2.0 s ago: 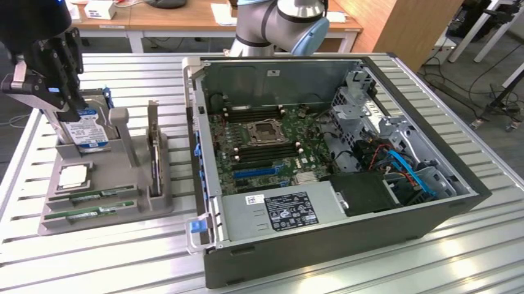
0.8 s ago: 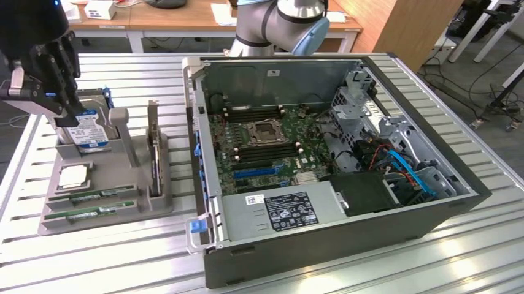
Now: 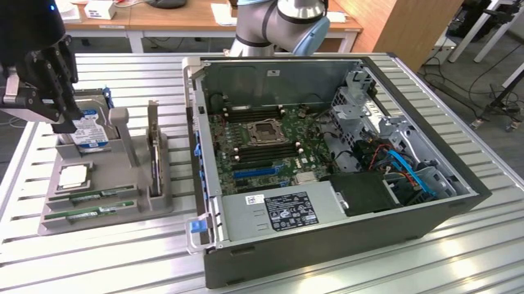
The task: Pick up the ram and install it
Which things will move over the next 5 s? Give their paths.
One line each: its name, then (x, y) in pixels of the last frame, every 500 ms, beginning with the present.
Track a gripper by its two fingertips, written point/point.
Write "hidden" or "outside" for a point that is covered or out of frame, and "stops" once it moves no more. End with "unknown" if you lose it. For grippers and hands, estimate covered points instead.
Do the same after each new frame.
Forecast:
gripper: (69, 117)/(60, 127) (69, 117)/(60, 127) (70, 119)/(62, 129) (71, 121)/(63, 130) (72, 122)/(64, 132) (73, 123)/(65, 133) (74, 126)/(67, 136) (76, 129)/(68, 138) (77, 130)/(69, 140) stops

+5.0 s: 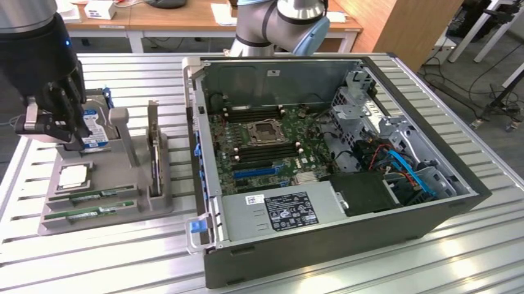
gripper: (79, 134)/(72, 143) (80, 135)/(73, 145) (81, 137)/(74, 146) (82, 138)/(75, 148) (83, 140)/(76, 149) (83, 141)/(77, 151) (84, 143)/(78, 152) (85, 144)/(79, 153) stops

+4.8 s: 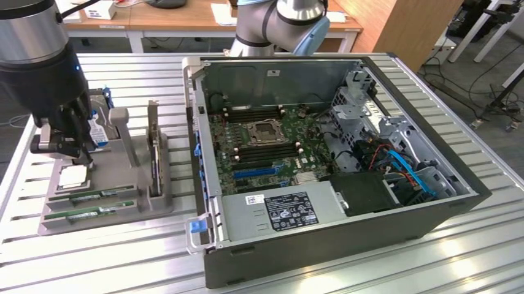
gripper: (86, 147)/(80, 156) (85, 149)/(78, 159) (85, 149)/(78, 159) (89, 155)/(82, 165) (90, 158)/(84, 167) (92, 160)/(86, 170) (93, 162)/(87, 172) (95, 164)/(89, 174) (96, 166)/(90, 176) stops

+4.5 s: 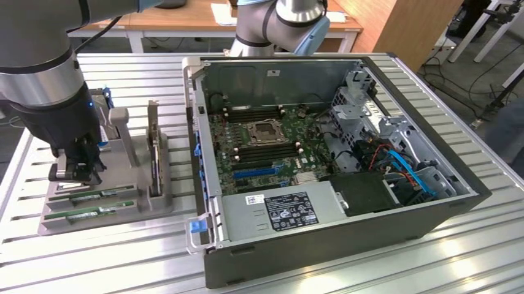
gripper: (96, 167)/(91, 177) (96, 169)/(90, 178) (94, 171)/(88, 181) (94, 172)/(88, 182) (94, 172)/(88, 182) (94, 173)/(88, 183) (93, 174)/(87, 184) stops

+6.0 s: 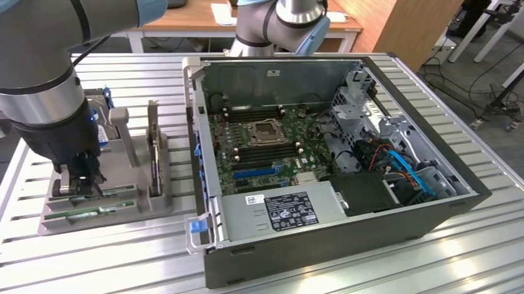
gripper: (95, 178)/(90, 188) (94, 179)/(89, 189) (95, 181)/(90, 191) (95, 182)/(90, 192) (95, 183)/(91, 193) (96, 184)/(92, 194) (97, 186)/(93, 195) (98, 187)/(94, 197) stops

